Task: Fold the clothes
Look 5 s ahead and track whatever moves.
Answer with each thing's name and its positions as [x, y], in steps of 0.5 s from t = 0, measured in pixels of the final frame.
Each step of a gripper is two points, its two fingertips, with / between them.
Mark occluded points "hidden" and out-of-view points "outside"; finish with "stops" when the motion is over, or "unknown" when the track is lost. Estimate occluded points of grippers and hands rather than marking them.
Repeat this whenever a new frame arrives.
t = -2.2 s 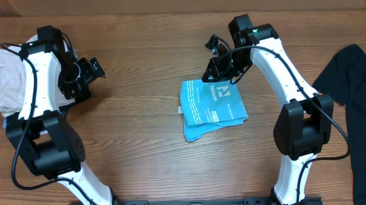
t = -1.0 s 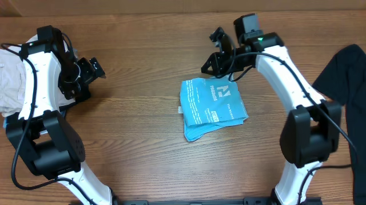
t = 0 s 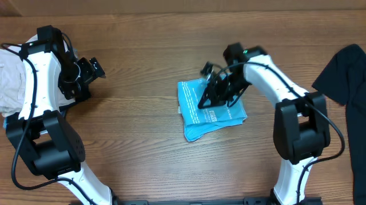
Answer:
folded light blue printed t-shirt: [212, 107] [212, 107] [212, 107] [212, 107] [212, 107] [212, 107] [216, 105] [206, 95] [169, 69] [110, 45] [40, 32]
robot's left gripper: [83, 93]/[105, 77] [83, 93]/[105, 77] [83, 92]/[105, 76] [110, 75]/[131, 61] [190, 79]/[217, 85] [178, 97]/[204, 100] [189, 104]/[206, 105] [194, 104]/[196, 104] [167, 60]/[168, 60] [78, 31]/[80, 30] [4, 24]/[5, 22]
robot's right gripper: [199, 108]/[199, 108] [207, 127]/[208, 127] [265, 71]/[292, 75] [276, 71]/[304, 77] stops

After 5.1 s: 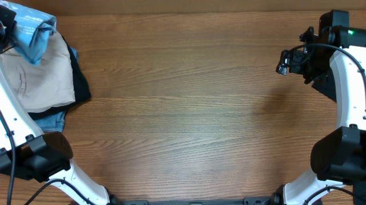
folded light blue printed t-shirt: [26, 30] [32, 53] [32, 63] [29, 71] [26, 74] stops
robot's left gripper: [6, 24]/[7, 22] [12, 48]/[12, 46] [19, 68]/[20, 66] [9, 104]/[24, 77] [17, 77]/[17, 77] [30, 95]/[30, 95] outside [7, 85]/[7, 85] [51, 35]/[67, 20] [62, 35]/[86, 15] [62, 35]/[86, 15]

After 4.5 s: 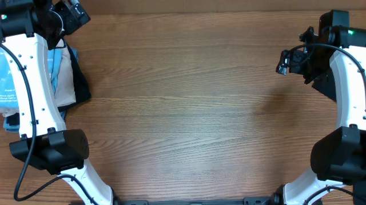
robot's left gripper: [62, 35]/[86, 15] [62, 35]/[86, 15] [62, 35]/[86, 15] [62, 35]/[86, 16] [61, 35]/[86, 16] [61, 35]/[86, 16] [61, 35]/[86, 16] [61, 35]/[86, 16] [61, 35]/[85, 16] [73, 18]/[110, 4] [91, 94]/[127, 87]
robot's right gripper: [276, 71]/[304, 77] [276, 71]/[304, 77] [270, 70]/[307, 66] [304, 184]/[351, 159] [264, 145]/[303, 122] [253, 119]/[283, 107] [248, 121]/[275, 114] stops

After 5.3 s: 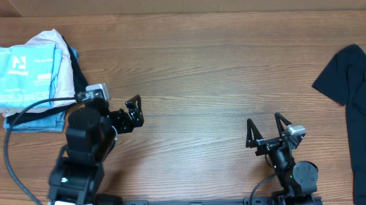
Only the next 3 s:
robot's left gripper: [107, 103]/[137, 97] [115, 114]/[141, 111] [108, 125]/[133, 121] [97, 120]/[129, 121] stops

